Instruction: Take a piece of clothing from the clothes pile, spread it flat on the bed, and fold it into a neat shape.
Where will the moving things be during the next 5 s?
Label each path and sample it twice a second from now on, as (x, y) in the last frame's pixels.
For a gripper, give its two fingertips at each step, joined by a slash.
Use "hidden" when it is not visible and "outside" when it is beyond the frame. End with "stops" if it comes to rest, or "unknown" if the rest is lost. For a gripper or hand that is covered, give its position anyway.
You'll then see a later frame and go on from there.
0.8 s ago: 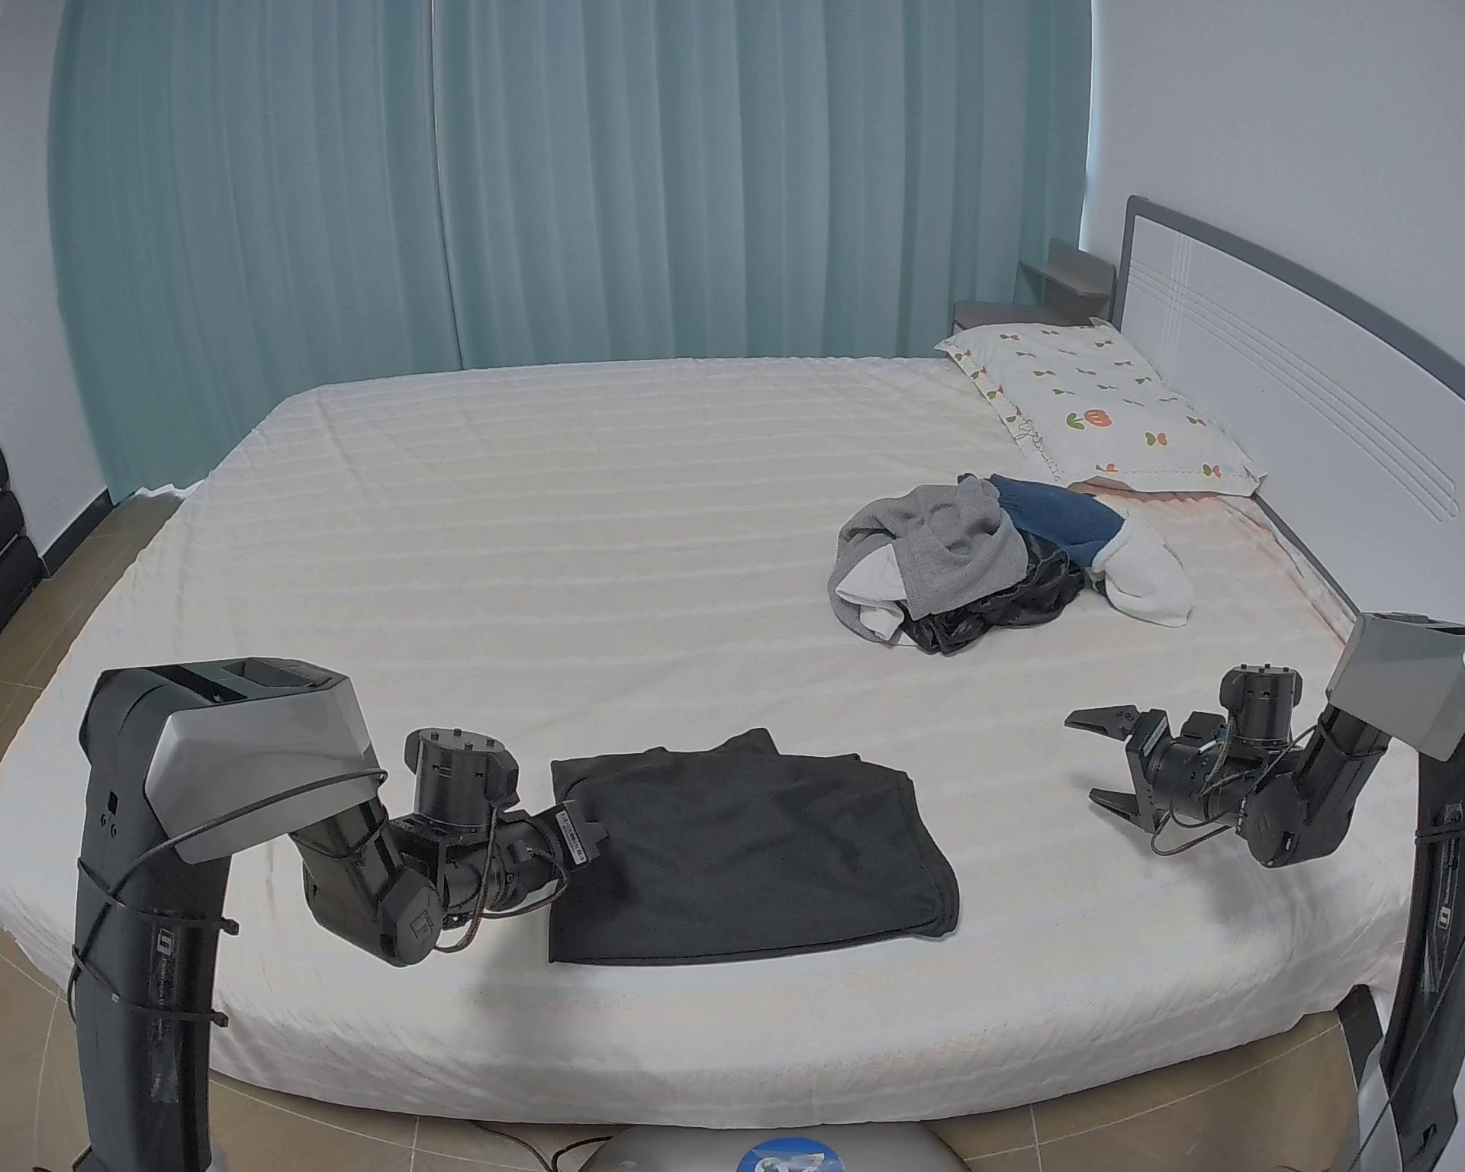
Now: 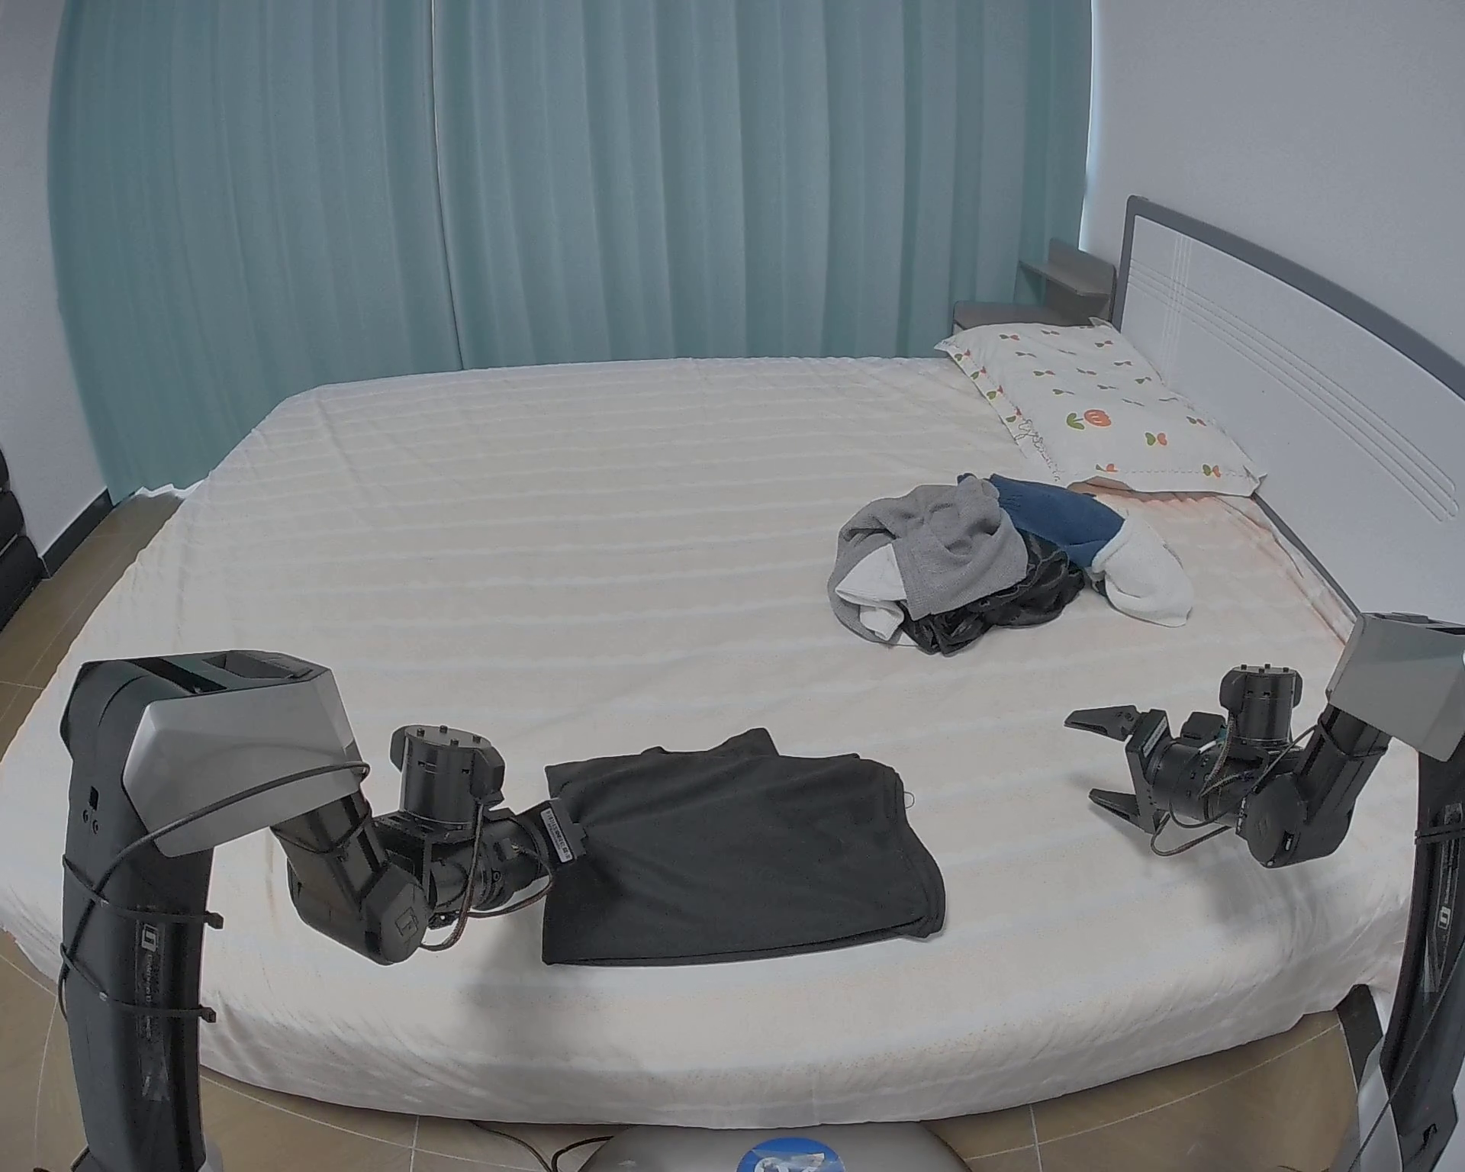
folded black shorts: (735, 856) (731, 858) (729, 862) (727, 866) (732, 870) (745, 883) stops
robot's left gripper: (573, 832)/(579, 829) (558, 831)/(564, 829) (551, 832)/(556, 829) (549, 835)/(554, 832) (551, 841)/(556, 839) (560, 864)/(572, 859) (515, 869)/(596, 830) (468, 807)/(548, 758) (353, 730)/(442, 676) (209, 742)/(311, 724) (110, 887)/(217, 921)
robot's right gripper: (1073, 712)/(1095, 783) (1072, 712)/(1095, 784) (1072, 713)/(1095, 784) (1072, 713)/(1095, 785) (1072, 714)/(1094, 786) (1072, 715)/(1094, 786) (1075, 712)/(1098, 784) (1116, 685)/(1152, 749) (1251, 687)/(1308, 720) (1329, 864)/(1392, 846) (1359, 990)/(1434, 924)

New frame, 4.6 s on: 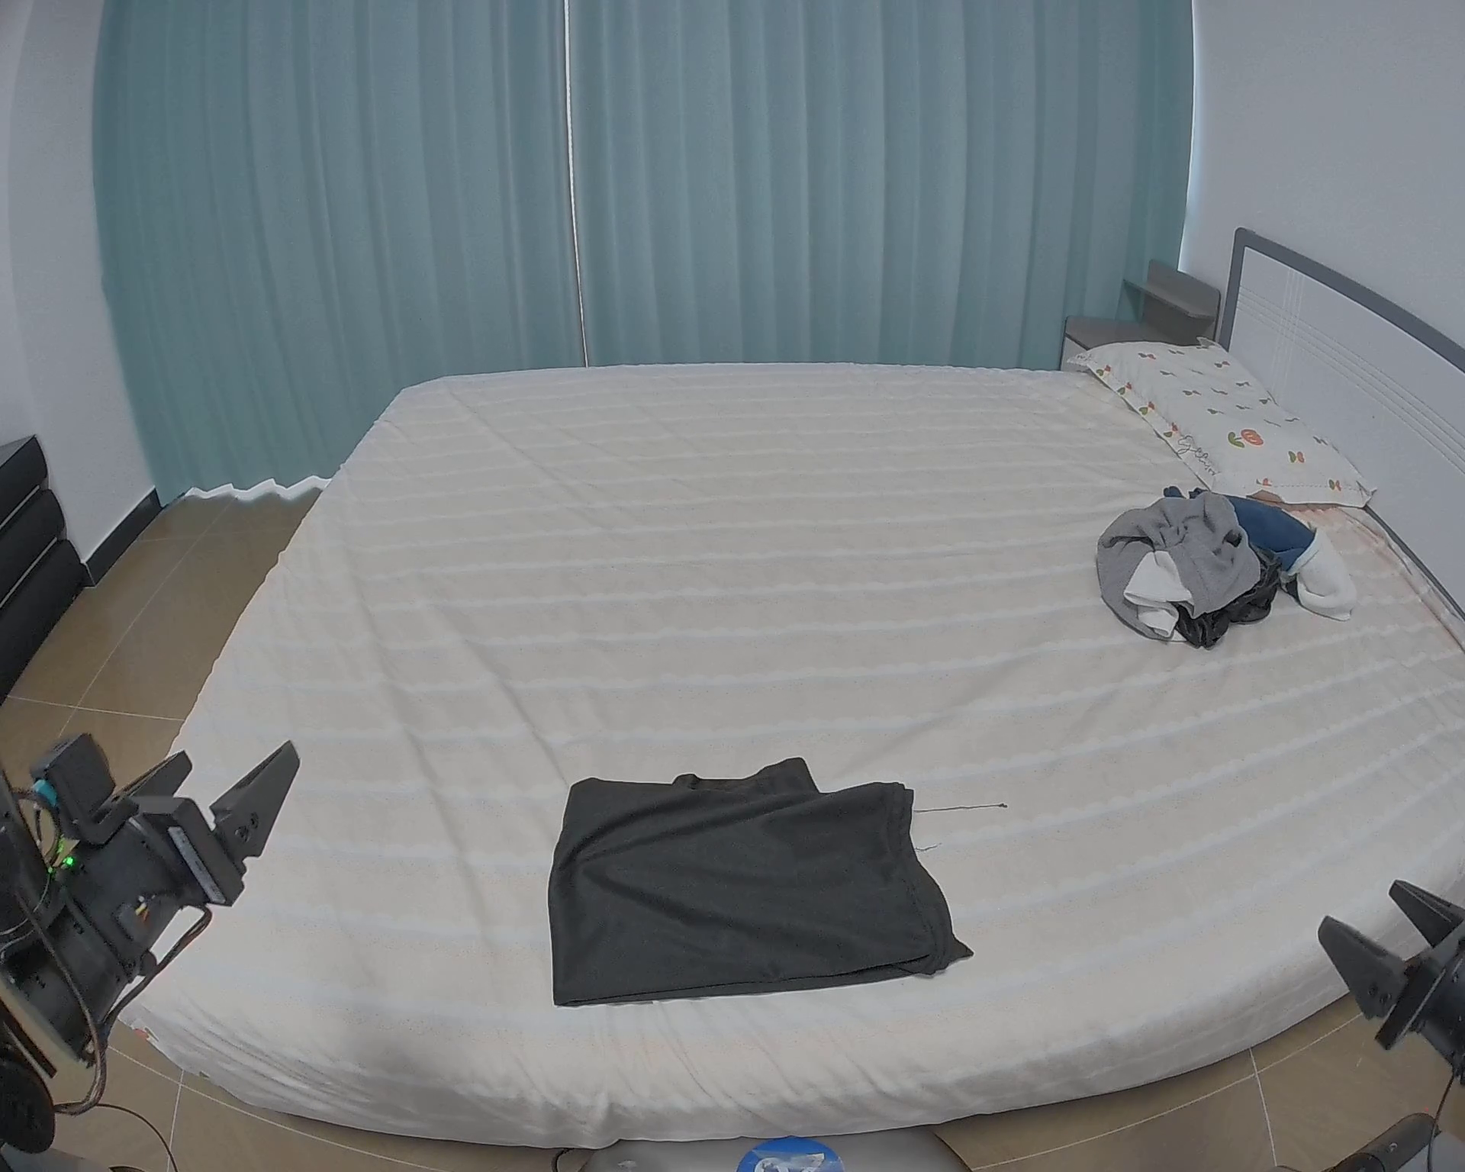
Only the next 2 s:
robot's left gripper: (184, 758)/(287, 749) (88, 905)/(194, 946) outside/(78, 948) outside/(90, 996) (31, 953)/(125, 992)
robot's right gripper: (1332, 907)/(1398, 877) (1369, 989)/(1447, 922) (1377, 985)/outside (1398, 962)/outside (1372, 990)/(1450, 934)

